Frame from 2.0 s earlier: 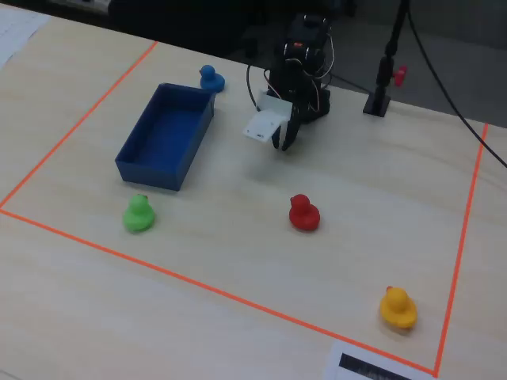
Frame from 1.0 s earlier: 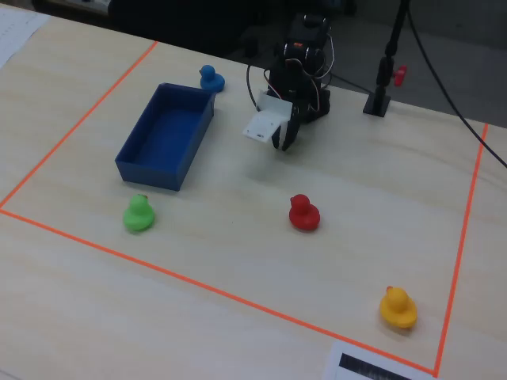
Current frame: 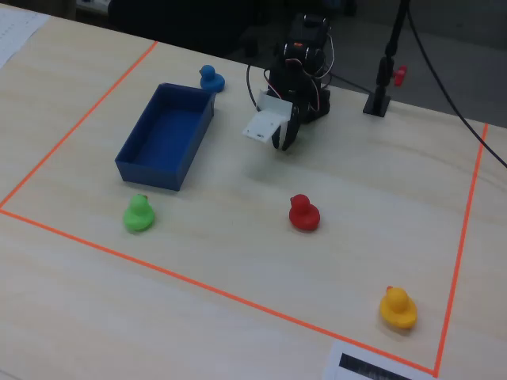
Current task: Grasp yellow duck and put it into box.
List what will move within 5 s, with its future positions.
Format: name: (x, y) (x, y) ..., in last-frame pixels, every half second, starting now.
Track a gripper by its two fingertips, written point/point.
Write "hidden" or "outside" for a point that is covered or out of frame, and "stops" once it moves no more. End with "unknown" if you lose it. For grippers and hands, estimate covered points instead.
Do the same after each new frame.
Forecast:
gripper: (279, 150)/(280, 150) (279, 150)/(280, 150) (277, 151)/(279, 152) (266, 158)/(276, 159) (283, 171)/(306, 173) (310, 190)/(337, 190) (339, 205)/(380, 200) (344, 211)/(397, 206) (364, 230)/(419, 219) (368, 250)/(420, 238) (371, 254)/(424, 240)

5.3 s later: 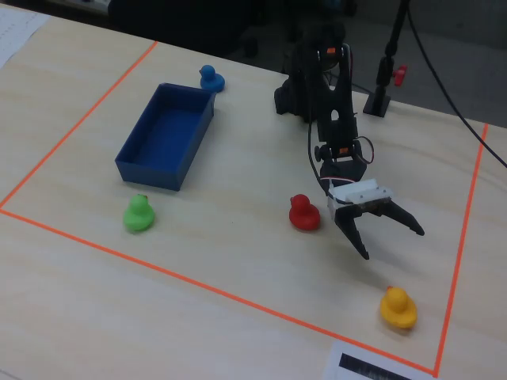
yellow rubber duck: (398, 309) (398, 309) (398, 309) (398, 309) (398, 309) (398, 309) (397, 309) (393, 310) (380, 296) (324, 244) (228, 171)
gripper: (370, 259)/(421, 247) (374, 274)/(427, 262) (376, 286)/(430, 273) (378, 295)/(430, 283) (381, 297)/(434, 285) (384, 304)/(434, 293) (387, 310)/(428, 301) (388, 311)/(394, 309) (375, 304)/(380, 303) (331, 242)/(336, 241) (196, 141)/(201, 142)

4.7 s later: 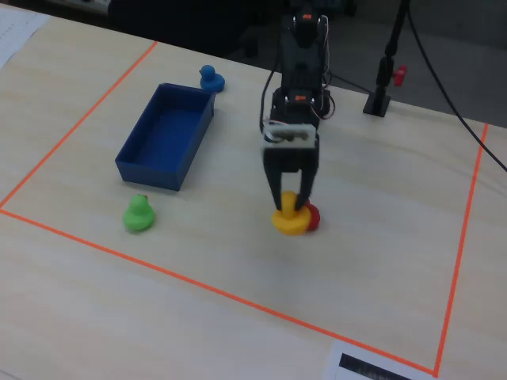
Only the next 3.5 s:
yellow rubber duck: (291, 215) (186, 141) (148, 115) (157, 125) (172, 133) (177, 118) (178, 115) (172, 120)
gripper: (275, 206)/(281, 206) (163, 118)/(167, 120) (139, 104)/(142, 107) (148, 116)/(150, 118) (154, 125)/(164, 139) (197, 124)/(198, 125) (263, 155)/(263, 155) (273, 148)/(273, 148)

